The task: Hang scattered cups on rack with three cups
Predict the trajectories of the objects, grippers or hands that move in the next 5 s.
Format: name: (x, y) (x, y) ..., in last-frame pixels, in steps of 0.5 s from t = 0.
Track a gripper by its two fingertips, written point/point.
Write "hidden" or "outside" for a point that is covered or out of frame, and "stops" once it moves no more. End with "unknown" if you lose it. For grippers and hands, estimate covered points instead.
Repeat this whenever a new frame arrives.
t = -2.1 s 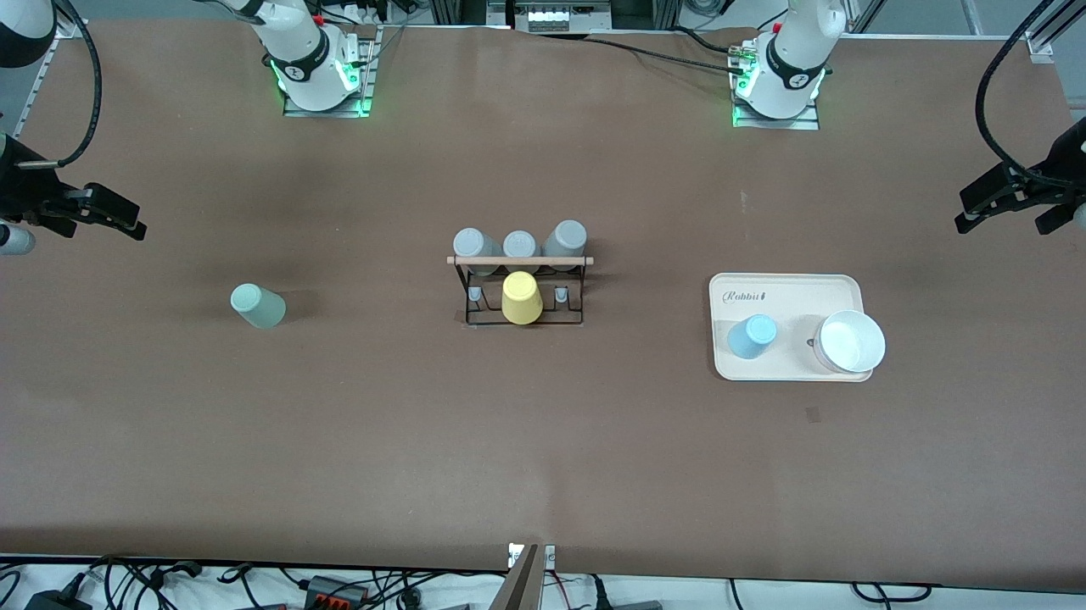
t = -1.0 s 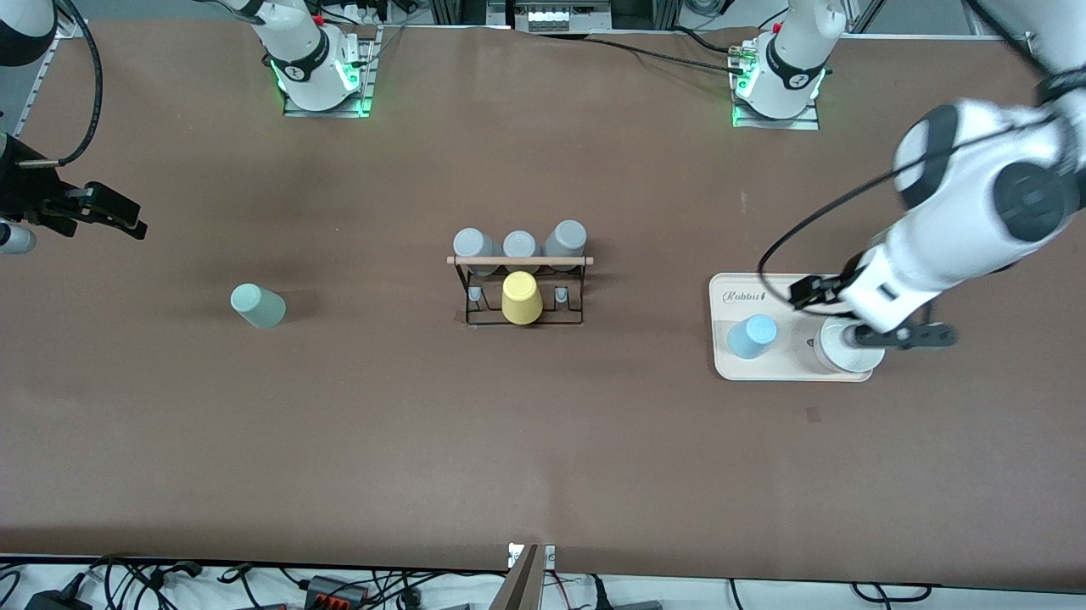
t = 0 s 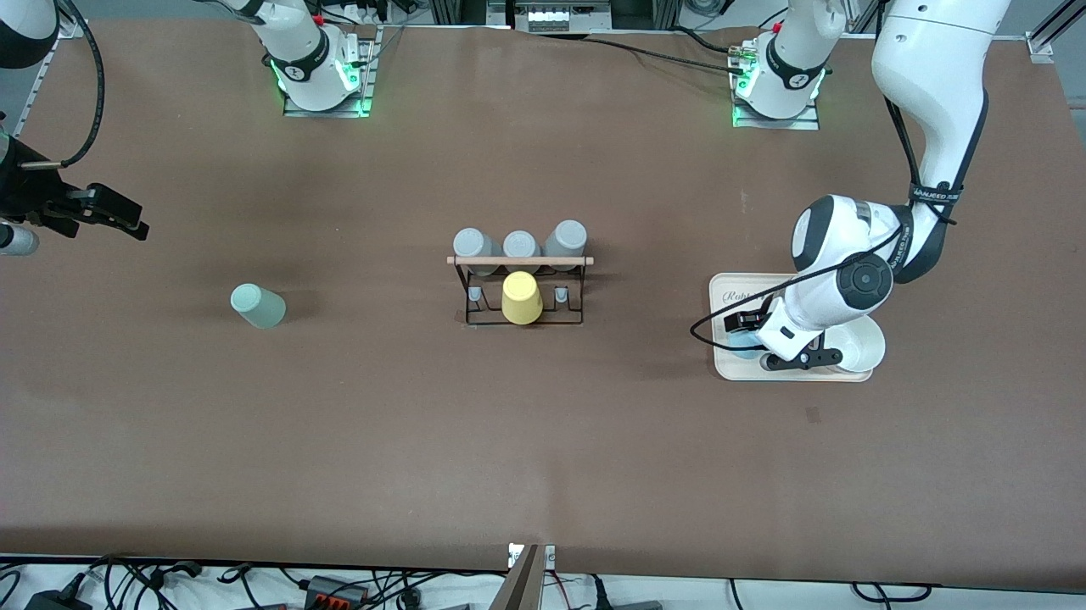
light blue cup: (752, 336) (750, 341) (735, 349) (635, 320) (573, 294) (567, 297) stops
robot's left gripper: (733, 328)/(776, 324) (742, 331)/(772, 328) (726, 331)/(761, 324) (615, 302)/(649, 289) (552, 274)/(584, 260) (547, 287)/(576, 272) (541, 295)/(572, 278) (581, 318)/(629, 293) (766, 323)/(824, 305) (873, 301)/(940, 297) (914, 281)/(984, 282)
robot's right gripper: (78, 232)/(142, 234) (78, 232)/(142, 234) (79, 232)/(143, 234) (80, 231)/(143, 234) (80, 232)/(144, 234) (81, 232)/(145, 235) (84, 234)/(147, 236) (103, 249)/(164, 251) (166, 277)/(218, 278) (215, 310)/(262, 310) (219, 308)/(264, 308)

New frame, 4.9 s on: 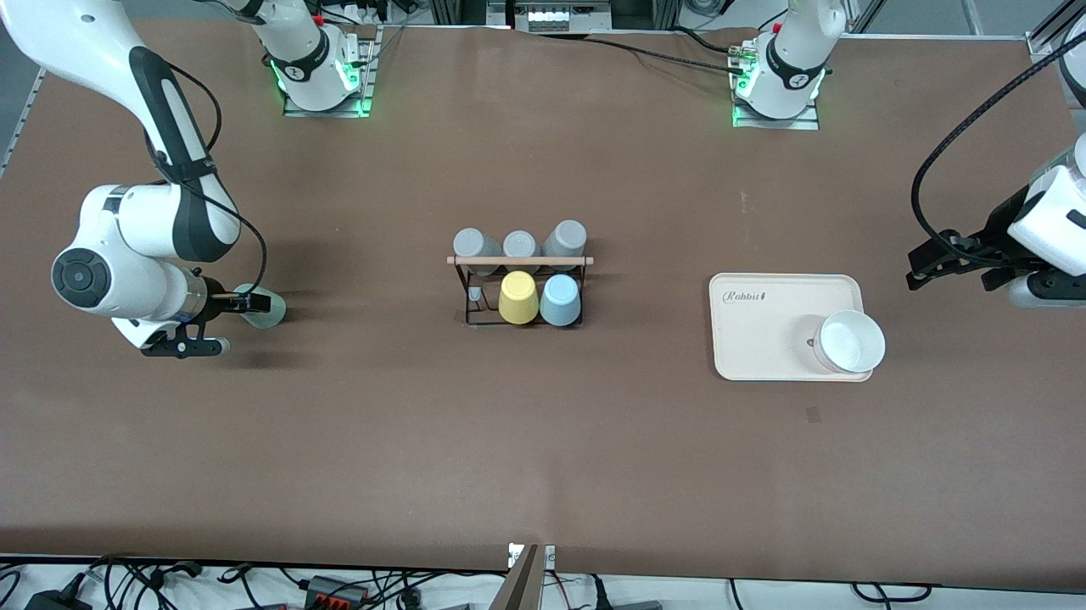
mint green cup: (258, 305) (258, 305) (256, 306) (255, 308) (281, 315) (361, 319) (446, 306) (471, 305) stops
robot's left gripper: (912, 284)/(982, 284) (947, 261)/(1021, 266) (962, 232)/(1037, 237) (964, 231)/(1036, 232) (954, 233)/(1026, 232) stops
robot's right gripper: (217, 307)/(264, 307) (228, 304)/(273, 305) (226, 304)/(270, 305) (236, 305)/(267, 306) (234, 316)/(269, 314) (343, 312)/(380, 310) (426, 289)/(463, 293) (449, 288)/(486, 291) stops

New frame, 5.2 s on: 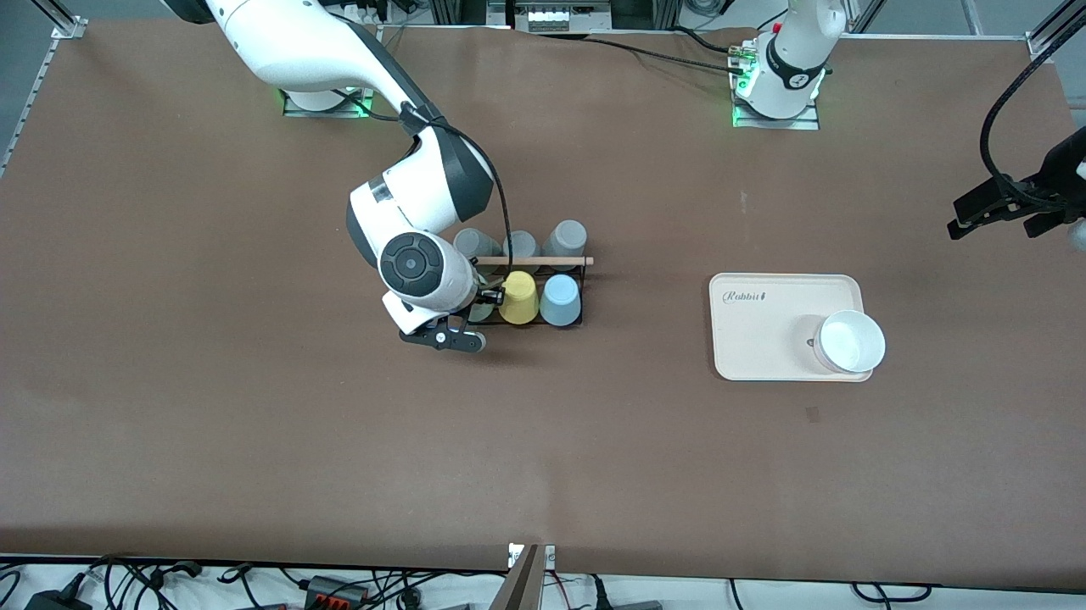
robot's right gripper: (453, 292)/(487, 298) (428, 304)/(478, 314) (280, 335)/(336, 347) (126, 329)/(187, 335) (55, 310)/(123, 313) (44, 280)/(112, 284) (74, 243)/(139, 246) stops

